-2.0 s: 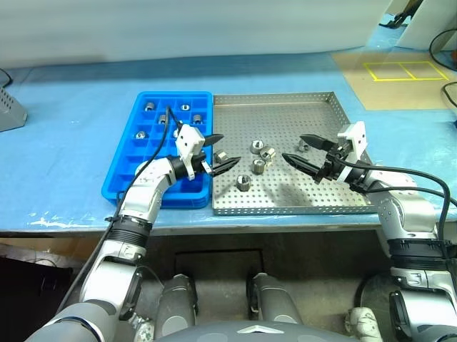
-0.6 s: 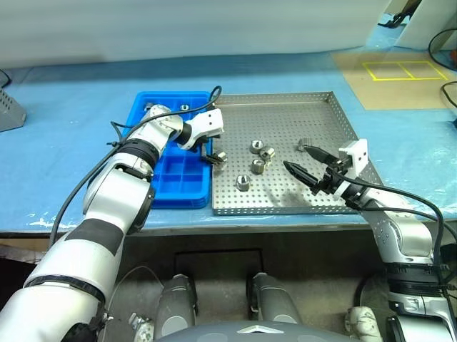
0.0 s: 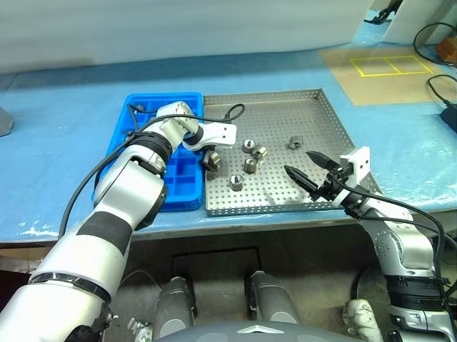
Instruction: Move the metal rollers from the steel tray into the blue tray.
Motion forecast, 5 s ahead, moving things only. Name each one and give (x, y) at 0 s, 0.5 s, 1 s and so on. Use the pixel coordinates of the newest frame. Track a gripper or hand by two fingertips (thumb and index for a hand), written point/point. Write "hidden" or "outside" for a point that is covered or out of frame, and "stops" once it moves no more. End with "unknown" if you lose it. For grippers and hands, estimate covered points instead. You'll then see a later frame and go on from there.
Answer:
metal roller: (213, 158) (208, 159) (223, 109) (182, 104) (142, 137) hidden hidden hidden (130, 163) stops
metal roller: (236, 182) (231, 182) (236, 182) (246, 183) (251, 184) (250, 184) (249, 184) (245, 184) (242, 184) stops
metal roller: (251, 165) (245, 165) (251, 165) (261, 167) (267, 167) (266, 167) (265, 167) (261, 167) (257, 167) stops
metal roller: (259, 152) (253, 151) (259, 152) (270, 154) (276, 155) (276, 155) (274, 154) (270, 154) (266, 153) stops
metal roller: (248, 146) (243, 145) (248, 145) (260, 147) (266, 148) (265, 148) (263, 148) (260, 147) (256, 147) stops
left gripper: (212, 149)/(216, 170) (208, 153)/(209, 166) (225, 102)/(233, 111) (179, 95)/(191, 99) (138, 133)/(149, 130) (135, 146)/(151, 145) (154, 150)/(178, 153) (197, 153)/(212, 164) (239, 155)/(245, 175) (245, 170)/(249, 192) (247, 177)/(249, 190)
right gripper: (306, 152)/(284, 166) (313, 152)/(290, 166) (309, 147)/(288, 162) (294, 138)/(278, 157) (268, 145)/(259, 172) (264, 144)/(256, 170) (272, 146)/(262, 171) (287, 151)/(273, 174) (302, 156)/(284, 176) (307, 158)/(287, 177) (308, 156)/(288, 175)

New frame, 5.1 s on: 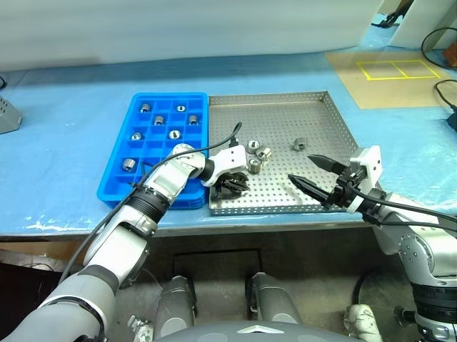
metal roller: (239, 183) (232, 143) (192, 122) (156, 134) (159, 137) hidden hidden hidden hidden (179, 131) (174, 130)
metal roller: (175, 135) (176, 134) hidden (193, 131) (191, 131) (190, 131) (185, 131) (182, 131) (183, 131) (180, 131) (179, 129)
metal roller: (255, 167) (256, 167) (261, 167) (271, 169) (269, 168) (268, 168) (263, 167) (259, 167) stops
metal roller: (264, 153) (265, 153) (270, 154) (281, 157) (278, 156) (277, 156) (272, 154) (269, 153) stops
metal roller: (253, 147) (254, 147) (260, 148) (270, 149) (268, 149) (267, 149) (262, 148) (258, 147) stops
left gripper: (248, 178)/(249, 189) (239, 138)/(243, 146) (194, 115)/(202, 120) (153, 128)/(163, 130) (161, 129)/(173, 129) (178, 128)/(190, 130) (173, 126)/(185, 126) (170, 124)/(181, 124) (174, 128)/(185, 128) (176, 127)/(188, 128) (174, 124)/(184, 125)
right gripper: (308, 156)/(288, 175) (302, 149)/(284, 169) (283, 146)/(269, 166) (269, 145)/(259, 166) (273, 146)/(261, 167) (282, 148)/(267, 168) (288, 148)/(273, 168) (293, 148)/(278, 167) stops

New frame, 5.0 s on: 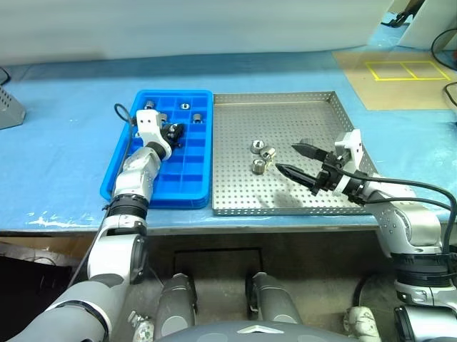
metal roller: (174, 130) (170, 118) (179, 116) (167, 120) (145, 134) (145, 127) (166, 116) (182, 112) (191, 115) (193, 115) (174, 116)
metal roller: (179, 129) (177, 120) (185, 119) (172, 123) (149, 135) (152, 130) (176, 120) (194, 116) (202, 120) (204, 121) (208, 118)
metal roller: (259, 167) (249, 165) hidden (260, 165) (262, 165) stops
metal roller: (258, 147) (248, 145) hidden hidden hidden hidden hidden hidden hidden hidden hidden
left gripper: (174, 124)/(184, 125) (170, 111)/(176, 109) (179, 108)/(186, 108) (166, 111)/(176, 114) (145, 126)/(156, 130) (142, 121)/(152, 121) (160, 108)/(167, 105) (176, 103)/(180, 98) (187, 108)/(191, 103) (190, 107)/(195, 102) (171, 109)/(176, 104)
right gripper: (291, 145)/(276, 165) (276, 104)/(258, 112) (213, 116)/(194, 124) (221, 112)/(204, 128) (230, 118)/(216, 140) (228, 121)/(214, 142) (223, 118)/(207, 135) (216, 116)/(199, 127) (208, 117)/(191, 126) (202, 118)/(195, 126) (205, 115)/(198, 123)

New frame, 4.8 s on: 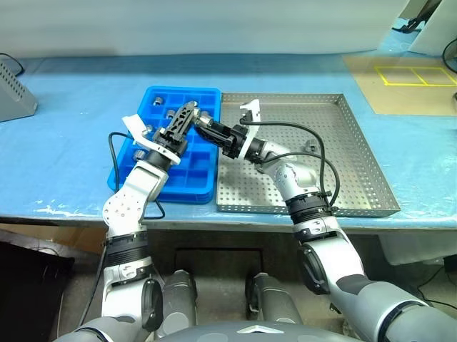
metal roller: (140, 155) hidden hidden hidden (141, 155) (145, 153) (156, 150) (170, 146) (184, 142) (191, 141) (193, 140)
metal roller: (193, 114) (146, 120) (160, 135) (164, 139) (167, 141) (172, 140) (183, 138) (197, 135) (212, 133) (219, 133) (211, 133)
metal roller: (204, 120) (214, 114) (214, 114) (216, 113) (202, 115) (196, 120) (203, 120) (214, 119) (225, 119) (234, 121) (229, 123)
metal roller: hidden hidden hidden hidden hidden (283, 154) (293, 157) (306, 161) (321, 167) (328, 169) (320, 166)
left gripper: (190, 107)/(195, 101) (144, 112)/(148, 108) (155, 129)/(167, 129) (150, 127)/(174, 127) (141, 126)/(168, 133) (134, 133)/(163, 142) (121, 148)/(154, 155) (107, 165)/(143, 168) (96, 175)/(135, 175) (93, 171)/(133, 171) (113, 157)/(150, 161)
right gripper: (202, 117)/(195, 125) (208, 111)/(204, 118) (207, 110)/(201, 118) (211, 110)/(206, 116) (200, 112)/(193, 121) (192, 112)/(188, 124) (198, 110)/(197, 124) (207, 109)/(209, 125) (215, 107)/(221, 125) (220, 106)/(231, 125) (228, 97)/(231, 115)
human hand: outside outside outside outside outside outside outside outside (0, 107)/(7, 111) (1, 107)/(28, 115) (0, 111)/(7, 118)

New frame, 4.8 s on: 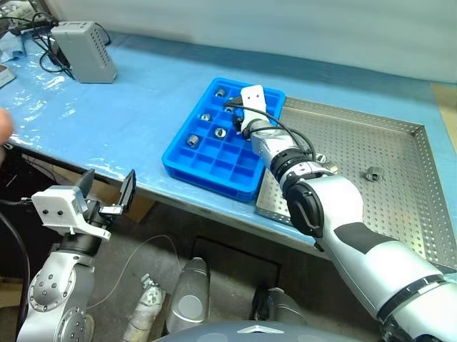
metal roller: (193, 140) hidden hidden (133, 158) (122, 164) (117, 168) (117, 168) (118, 167) hidden hidden hidden
metal roller: (221, 133) (197, 135) (175, 138) (159, 143) (149, 148) (143, 150) (143, 150) (144, 150) hidden hidden hidden
metal roller: (238, 123) (215, 124) (201, 125) hidden (167, 134) (161, 136) (161, 136) (170, 133) (190, 129) (193, 129) (195, 128)
metal roller: hidden hidden (272, 165) (256, 163) (247, 163) (245, 164) (242, 156) (216, 141) (181, 148) hidden hidden
metal roller: (331, 170) (303, 160) (280, 152) (265, 150) (256, 149) (253, 146) (255, 144) (261, 145) (279, 149) hidden hidden
metal roller: (320, 160) (294, 152) (271, 146) (255, 144) (245, 144) (242, 142) (243, 141) (250, 142) (268, 145) hidden hidden
left gripper: (94, 169)/(134, 170) (143, 139)/(174, 148) (188, 120)/(213, 134) (226, 125)/(246, 141) (248, 140)/(263, 159) (250, 151)/(258, 164) (246, 146)/(252, 152) (217, 131)/(224, 136) (177, 138)/(186, 143) (173, 141)/(185, 147) (168, 144)/(184, 151)
right gripper: (224, 104)/(234, 125) (234, 86)/(227, 100) (258, 89)/(242, 100) (292, 121)/(276, 134) (305, 141)/(288, 153) (313, 142)/(295, 153) (312, 138)/(294, 150) (292, 135)/(277, 150) (263, 135)/(252, 153) (266, 132)/(254, 148) (269, 128)/(257, 143)

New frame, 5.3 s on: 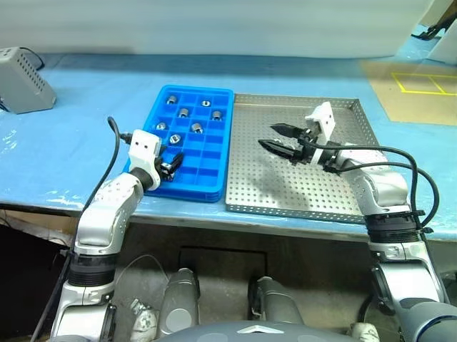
metal roller: hidden (139, 156) (140, 155) (140, 155) hidden hidden (126, 160) stops
metal roller: (175, 140) hidden hidden hidden (170, 132) (161, 138) (151, 143) (150, 144) stops
metal roller: (197, 128) (187, 129) (184, 129) (188, 125) (192, 120) (183, 125) (173, 130) (172, 131) stops
metal roller: hidden (271, 142) (271, 145) (271, 148) hidden hidden (264, 125) (254, 122) (250, 125) (251, 124) (236, 107)
metal roller: hidden (260, 141) (260, 144) (258, 148) hidden hidden (249, 125) (239, 123) (233, 126) (234, 125) (218, 109)
left gripper: (166, 146)/(183, 153) (185, 134)/(202, 145) (191, 131)/(207, 143) (191, 132)/(208, 143) (198, 129)/(215, 140) (209, 125)/(226, 137) (219, 121)/(236, 133) (224, 119)/(240, 131) (229, 118)/(244, 130) (231, 120)/(243, 128) (215, 105)/(227, 109)
right gripper: (271, 126)/(258, 140) (275, 130)/(262, 138) (274, 136)/(262, 143) (299, 100)/(288, 110) (330, 49)/(319, 61) (297, 82)/(289, 91) (265, 115)/(259, 122) (250, 119)/(245, 127) (247, 122)/(242, 130) (247, 122)/(242, 130) (231, 104)/(226, 111)

